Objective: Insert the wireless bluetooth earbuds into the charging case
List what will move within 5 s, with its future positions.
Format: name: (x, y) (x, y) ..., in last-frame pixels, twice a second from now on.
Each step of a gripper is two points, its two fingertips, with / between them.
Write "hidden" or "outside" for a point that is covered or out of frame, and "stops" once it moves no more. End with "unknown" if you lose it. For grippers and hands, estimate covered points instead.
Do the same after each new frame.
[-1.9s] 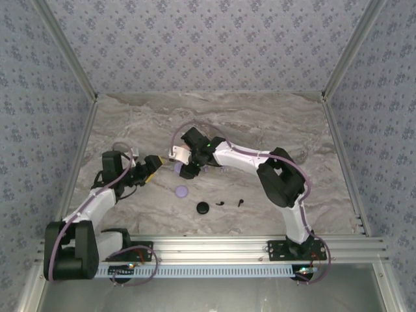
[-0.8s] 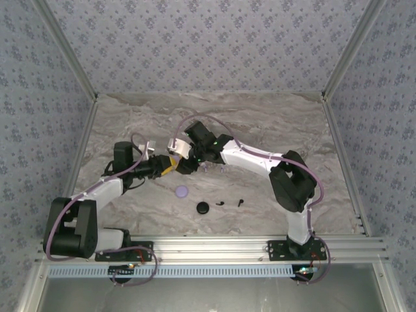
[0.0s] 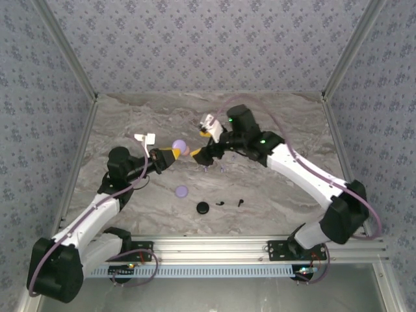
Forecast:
purple charging case: (179, 146) (187, 137) (189, 136) (191, 136) (191, 137) (191, 139) (189, 142) stops
robot's left gripper: (177, 150)/(178, 150) (185, 140)/(186, 142) (189, 139)/(191, 141) (190, 139)/(191, 141) (191, 141)/(193, 143) (190, 141)/(192, 143) (186, 148)/(187, 150) stops
robot's right gripper: (192, 154)/(201, 135) (195, 140)/(203, 125) (193, 137)/(201, 123) (194, 135)/(202, 122) (195, 129)/(203, 117) (206, 122)/(216, 112) (218, 145)/(229, 143) (213, 152)/(223, 150) (213, 157)/(221, 155) (214, 157)/(220, 156) (216, 155)/(220, 154)

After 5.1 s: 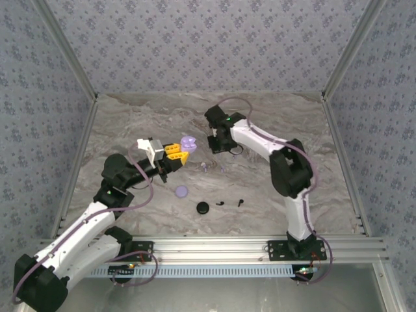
purple charging case: (188, 144) (195, 141) (201, 138) (201, 138) (200, 138) (200, 137) (197, 138) (194, 142) (192, 144) stops
purple earbud: hidden hidden (209, 133) hidden hidden (198, 137) (195, 139) (192, 142) (190, 145) stops
robot's left gripper: (185, 149)/(187, 152) (190, 147)/(192, 149) (198, 142)/(199, 144) (198, 142)/(199, 144) (198, 141)/(199, 144) (198, 141)/(199, 144) (194, 143)/(196, 145) (192, 147)/(193, 149) (189, 149)/(191, 151) stops
robot's right gripper: (216, 150)/(221, 149) (225, 122)/(230, 122) (209, 126)/(213, 125) (200, 130)/(204, 128) (196, 134)/(200, 132) (199, 129)/(209, 124) (238, 132)/(249, 133) (235, 152)/(244, 153) (231, 153)/(239, 153) (232, 156)/(238, 156) (234, 156)/(238, 156)

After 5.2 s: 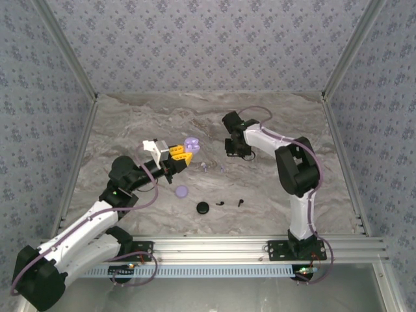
purple charging case: (192, 146) (198, 145) (204, 144) (204, 144) (204, 144) (203, 143) (202, 141) (201, 141) (201, 142) (200, 143) (184, 146)
purple earbud: (190, 146) (196, 145) (202, 144) (202, 144) (202, 144) hidden (200, 140) hidden hidden hidden hidden
purple earbud: (233, 155) hidden hidden hidden hidden hidden (204, 140) hidden hidden hidden hidden
robot's left gripper: (189, 150)/(191, 153) (195, 150)/(196, 152) (201, 148)/(202, 150) (201, 148)/(203, 150) (201, 148)/(203, 150) (201, 147)/(202, 149) (200, 145)/(201, 147) (199, 145)/(200, 147) (199, 145)/(200, 147) (199, 145)/(201, 147) (186, 148)/(188, 148)
robot's right gripper: (233, 154)/(237, 154) (229, 134)/(234, 135) (215, 137)/(220, 136) (209, 138)/(214, 138) (206, 139)/(211, 138) (204, 138)/(211, 137) (208, 125)/(225, 124) (196, 136)/(211, 133) (192, 135)/(203, 132) (197, 137)/(207, 133) (211, 133)/(230, 128)

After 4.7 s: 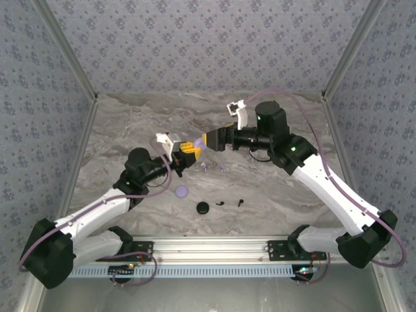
purple charging case: (200, 144) (174, 148) (176, 164) stops
purple charging case: (181, 191) (181, 191) (181, 191) (181, 191) (181, 191) (181, 191) (181, 191) (181, 191) (182, 190) (182, 190) (186, 178)
robot's left gripper: (198, 147)/(199, 148) (173, 151)/(175, 151) (174, 167)/(176, 166) (175, 168)/(179, 165) (160, 159)/(171, 154) (130, 153)/(146, 146) (125, 157)/(141, 149) stops
robot's right gripper: (203, 136)/(217, 132) (217, 132)/(236, 129) (217, 132)/(236, 130) (220, 136)/(239, 134) (211, 152)/(231, 143) (195, 191)/(200, 168) (185, 200)/(186, 177) (181, 199)/(181, 182) (184, 195)/(185, 182) (183, 196)/(184, 183) (183, 195)/(183, 185)

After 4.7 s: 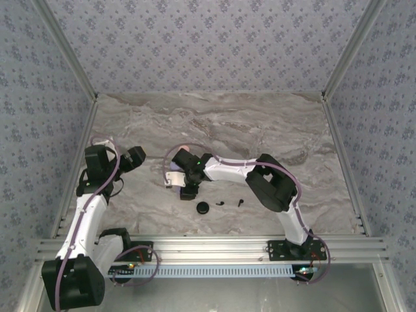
purple charging case: (182, 190) (189, 170) (196, 150) (201, 141) (201, 141) (200, 142) (200, 143) (201, 142) (202, 139) stops
robot's left gripper: (125, 159)/(141, 150) (132, 161)/(146, 153) (162, 157)/(170, 152) (191, 148)/(196, 146) (198, 146)/(200, 145) (198, 145)/(201, 144) (198, 145)/(201, 144) (198, 144)/(200, 144) (199, 144)/(200, 143) stops
robot's right gripper: (183, 196)/(183, 184) (184, 194)/(184, 184) (195, 155)/(199, 145) (199, 146)/(204, 135) (198, 147)/(204, 136) (197, 148)/(202, 137) (196, 150)/(201, 138) (198, 148)/(203, 137) (197, 152)/(205, 136) (214, 146)/(228, 126) (210, 140)/(222, 124)

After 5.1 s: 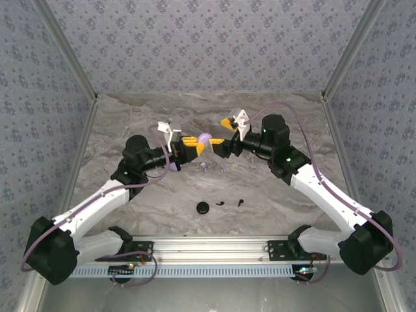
purple charging case: (205, 140) (205, 141) (204, 144) (195, 150) (188, 154) (187, 155) (187, 155) (187, 154) (188, 154) (197, 152) (206, 149)
robot's left gripper: (202, 143)/(203, 144) (202, 143)/(203, 145) (202, 146)/(204, 148) (193, 153)/(195, 155) (186, 158)/(187, 161) (184, 159)/(186, 162) (184, 159)/(186, 161) (184, 159)/(186, 161) (186, 158)/(188, 160) (196, 155)/(197, 157) (204, 153)/(206, 155)
robot's right gripper: (210, 140)/(221, 124) (209, 135)/(220, 119) (210, 132)/(222, 117) (223, 132)/(237, 130) (201, 161)/(213, 158) (202, 167)/(211, 164) (203, 168)/(208, 166) (205, 167)/(208, 166) (216, 145)/(219, 144) (225, 129)/(229, 126) (214, 136)/(217, 133)

